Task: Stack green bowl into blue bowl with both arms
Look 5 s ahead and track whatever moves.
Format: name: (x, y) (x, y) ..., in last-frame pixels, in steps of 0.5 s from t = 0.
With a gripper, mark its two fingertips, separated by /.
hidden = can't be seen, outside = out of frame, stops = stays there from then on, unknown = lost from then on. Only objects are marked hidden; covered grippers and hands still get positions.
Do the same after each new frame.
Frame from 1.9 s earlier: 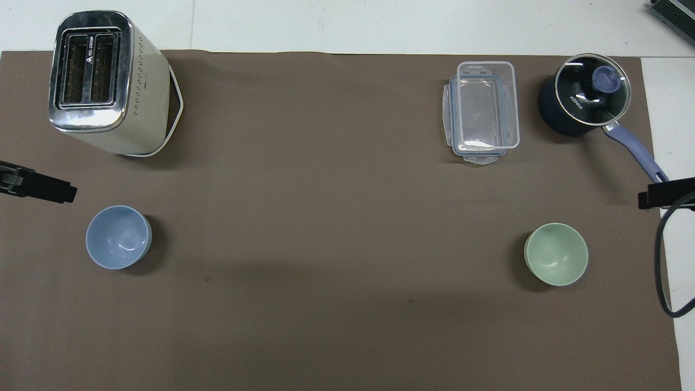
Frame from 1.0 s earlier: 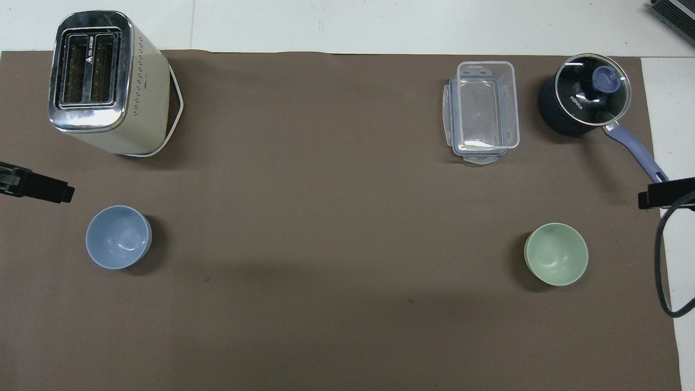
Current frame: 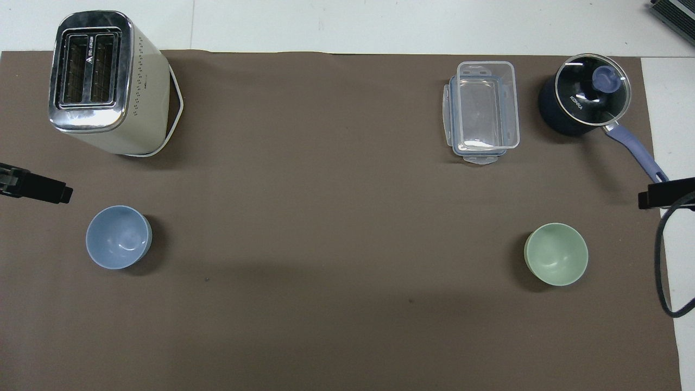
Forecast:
left gripper: (72, 194)/(60, 198) (72, 194)/(60, 198) (72, 194)/(60, 198) (72, 194)/(60, 198) (73, 195)/(61, 198) (73, 195)/(61, 198) (74, 192)/(62, 196) (71, 202)/(60, 204) (78, 212)/(69, 215) (101, 228)/(92, 232) (110, 231)/(102, 234)

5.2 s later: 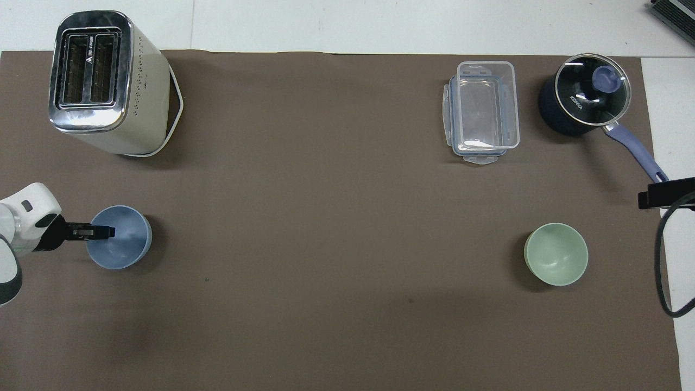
blue bowl: (118, 237) (126, 233) (147, 220) (228, 222) (306, 241) (340, 257) (345, 264) stops
left gripper: (114, 231)/(106, 235) (106, 229)/(96, 232) (125, 218)/(116, 221) (209, 220)/(200, 222) (294, 241)/(285, 242) (331, 258)/(323, 259) (338, 263)/(331, 264) (339, 252)/(330, 254) (307, 223)/(299, 225) (228, 194)/(219, 197) (155, 180)/(145, 183)

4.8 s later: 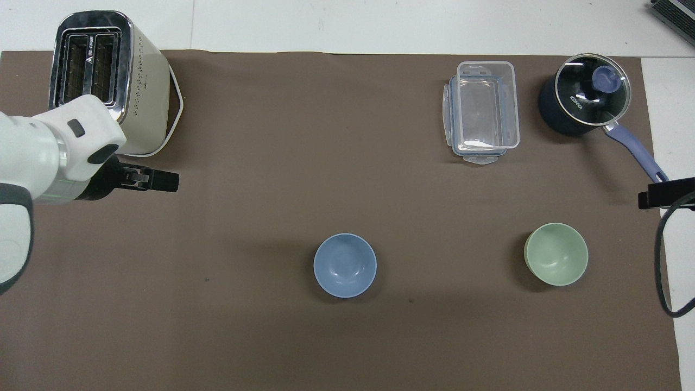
left gripper: (178, 181)/(168, 185) (131, 180)/(120, 182) (107, 181)/(96, 183) (100, 181)/(89, 183) (99, 180)/(88, 182) (99, 181)/(88, 183) (99, 182)/(88, 184) (99, 182)/(88, 185) (98, 182)/(87, 185) (100, 184)/(89, 186) (99, 189)/(88, 191)
right gripper: (638, 200)/(648, 202) (638, 200)/(648, 202) (638, 200)/(648, 202) (640, 200)/(650, 202) (627, 206)/(637, 208) (593, 222)/(601, 224) (579, 241)/(586, 243) (572, 250)/(579, 252) (565, 253)/(573, 256) (573, 251)/(581, 254) (586, 243)/(594, 245)

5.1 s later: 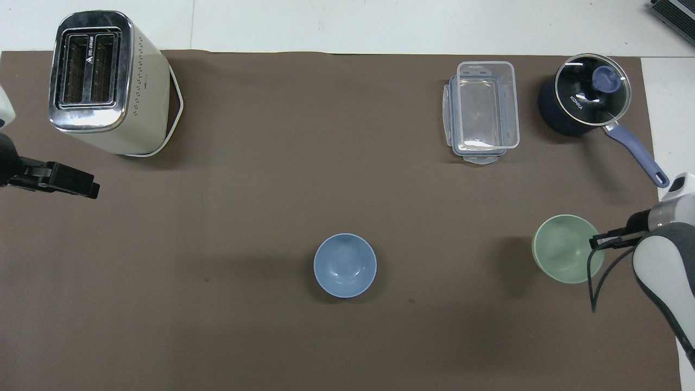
green bowl: (567, 249) (514, 248) (415, 260) (367, 270) (355, 271) (351, 269) (344, 266) stops
right gripper: (590, 241)/(597, 243) (538, 238)/(546, 240) (428, 254)/(437, 257) (375, 266)/(383, 267) (362, 266)/(369, 267) (357, 264)/(365, 265) (350, 263)/(357, 264) (347, 264)/(355, 265) (349, 261)/(357, 262) (358, 249)/(365, 251) (431, 204)/(439, 207)

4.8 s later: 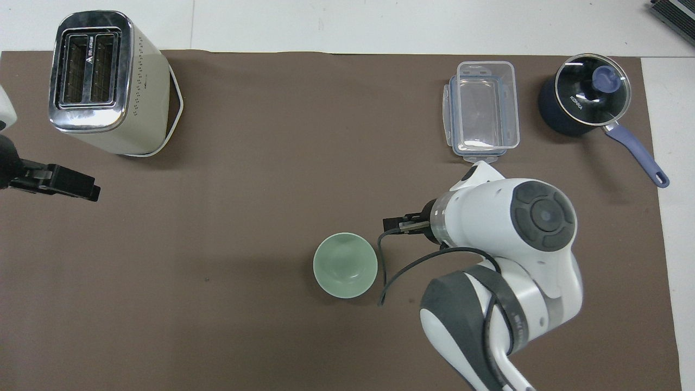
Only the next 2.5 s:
right gripper: (383, 225)/(391, 227) (483, 181)/(491, 184) (565, 175)/(575, 177) (618, 194)/(627, 197) (629, 201)/(639, 204) (631, 203)/(641, 205)

